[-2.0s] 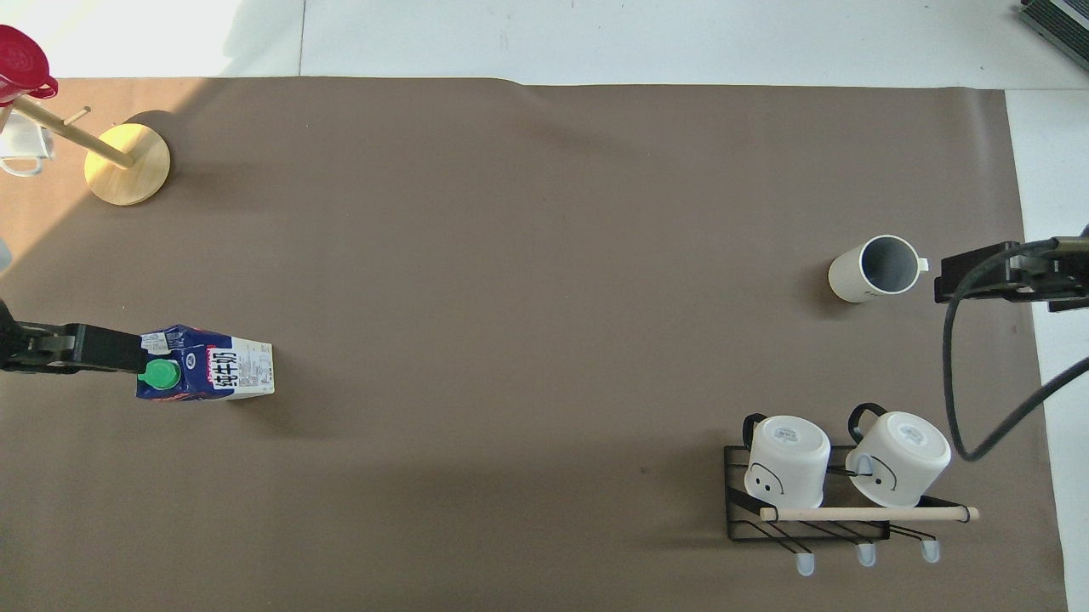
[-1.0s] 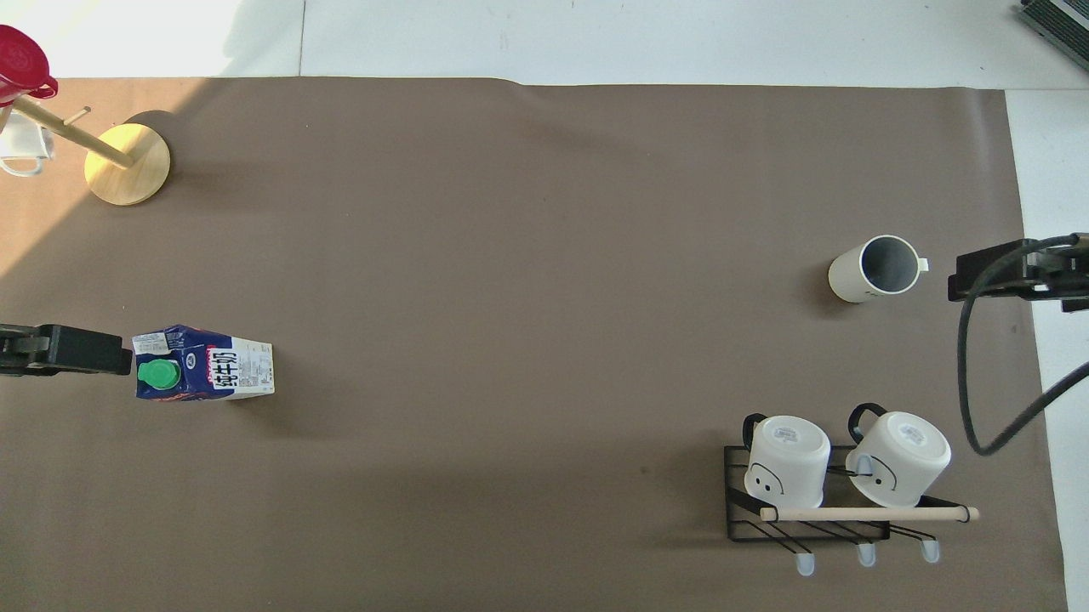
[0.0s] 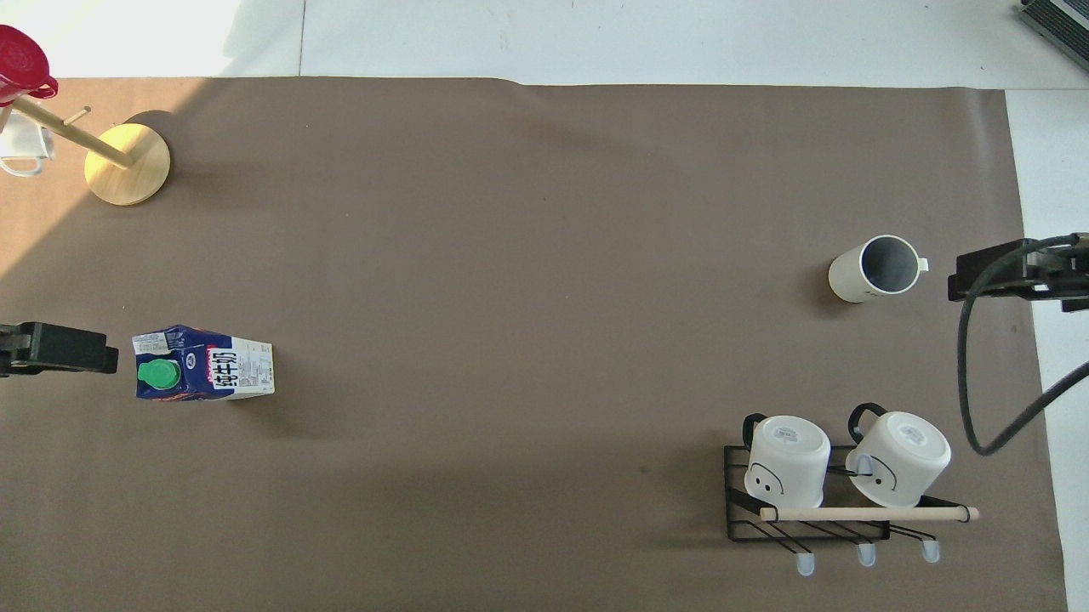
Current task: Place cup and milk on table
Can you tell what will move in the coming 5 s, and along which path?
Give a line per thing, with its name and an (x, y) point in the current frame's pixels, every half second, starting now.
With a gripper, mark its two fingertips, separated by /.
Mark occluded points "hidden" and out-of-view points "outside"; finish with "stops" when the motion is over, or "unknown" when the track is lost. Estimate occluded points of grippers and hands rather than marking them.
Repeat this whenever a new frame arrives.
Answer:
robot's left gripper: (104, 360)/(3, 365) (103, 360)/(1, 366) (103, 361)/(1, 366) (103, 361)/(1, 367) (103, 362)/(1, 367) (103, 362)/(1, 368) (99, 365)/outside (103, 381)/(2, 386) stops
robot's right gripper: (1065, 298)/(957, 288) (1065, 298)/(957, 288) (1065, 298)/(957, 288) (1065, 298)/(957, 288) (1065, 298)/(957, 288) (1065, 298)/(957, 288) (1065, 298)/(957, 288) (1065, 298)/(957, 288) (1065, 298)/(957, 288) (1045, 273)/(943, 263) (959, 247)/(876, 238)

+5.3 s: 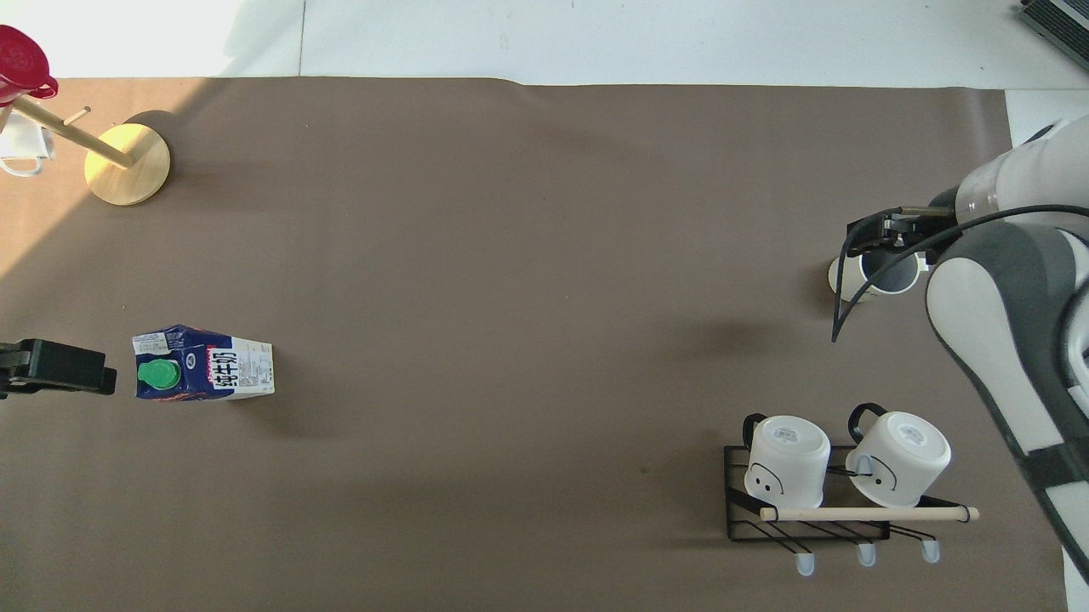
white cup with dark interior: (876, 269) (876, 269) (876, 269) (876, 269) (879, 266) (859, 251) (769, 261) (649, 280) hidden hidden hidden
robot's left gripper: (101, 381)/outside (90, 376)/outside (88, 375)/outside (88, 375)/outside (87, 374)/outside (87, 374)/outside (87, 374)/outside (87, 374)/outside (89, 373)/outside (107, 363)/(10, 371) (123, 346)/(30, 354)
robot's right gripper: (926, 255)/(853, 249) (900, 267)/(835, 262) (875, 273)/(818, 269) (864, 275)/(831, 274) (851, 269)/(848, 269) (850, 248)/(846, 248) (747, 252)/(743, 252) (628, 291)/(625, 291) (539, 303)/(536, 303) (496, 321)/(493, 321) (497, 316)/(494, 316)

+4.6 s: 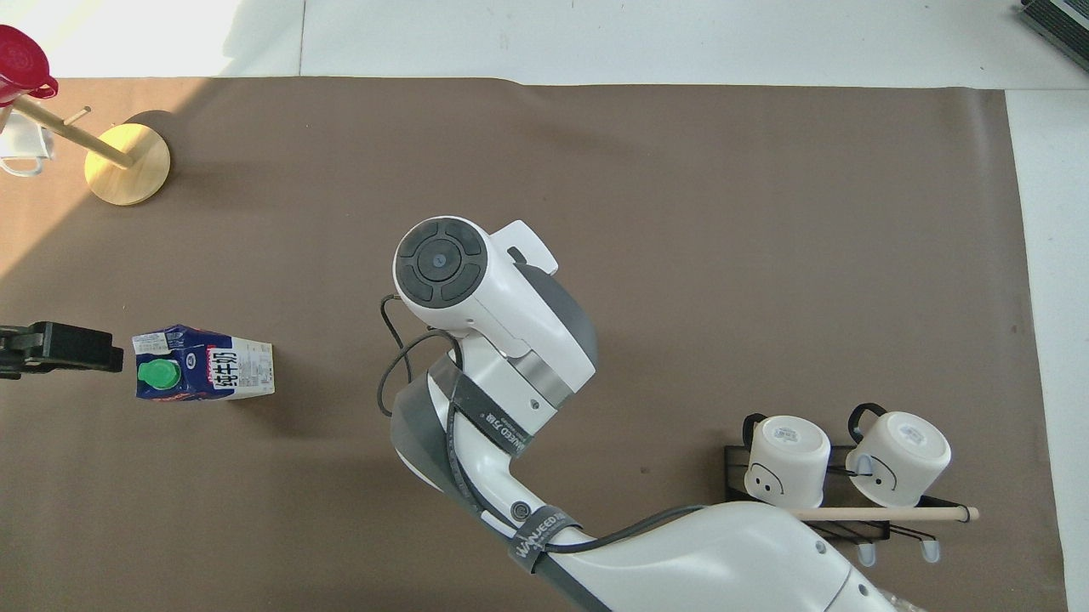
blue milk carton with green cap: (204, 364) (204, 364) (204, 364) (204, 364) (204, 364) (204, 364) (204, 365) (202, 365) (245, 347) (329, 328) (380, 317)
robot's left gripper: (109, 360)/(13, 368) (123, 345)/(31, 354) (150, 355)/(63, 363) (172, 357)/(92, 359) (191, 365)/(114, 363) (198, 368)/(123, 363) (205, 373)/(137, 368) (194, 371)/(158, 369) (231, 346)/(193, 346) (319, 325)/(283, 328) (399, 317)/(365, 322)
robot's right gripper: (496, 320)/(493, 320) (496, 316)/(493, 316) (504, 323)/(487, 322) (530, 304)/(467, 297) (677, 253)/(595, 231) (876, 228)/(784, 199) (1023, 254)/(918, 233) (1011, 301)/(907, 280) (1017, 295)/(913, 278) stops

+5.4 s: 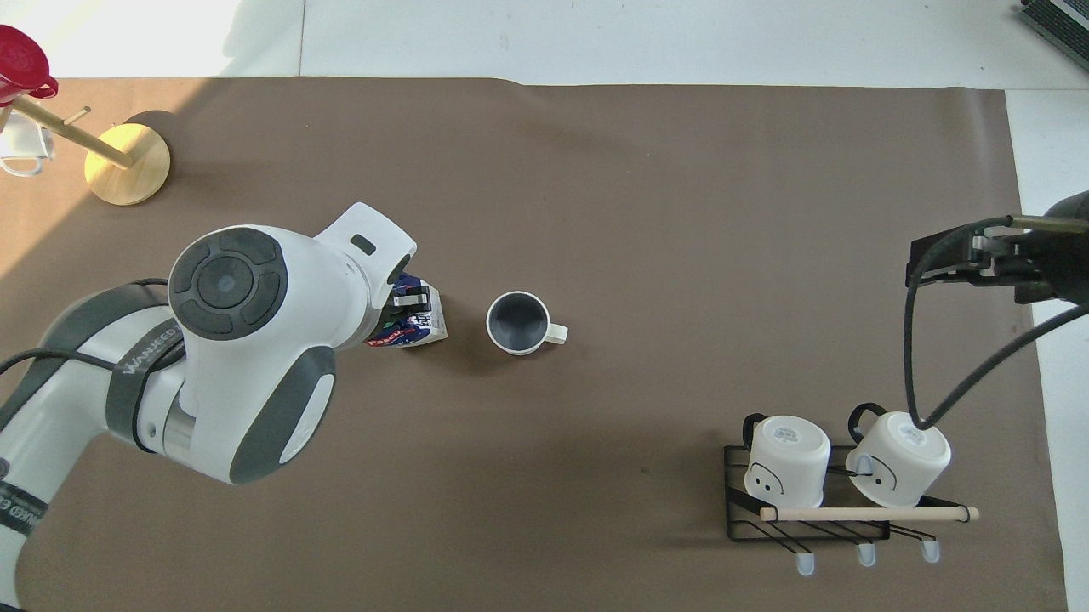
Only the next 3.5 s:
robot's left gripper: (403, 308)/(368, 313) (413, 312)/(379, 316) (425, 310)/(367, 317) (372, 293)/(288, 306) (242, 309)/(144, 314) (151, 346)/(45, 344) (131, 353)/(24, 353) (120, 350)/(16, 355)

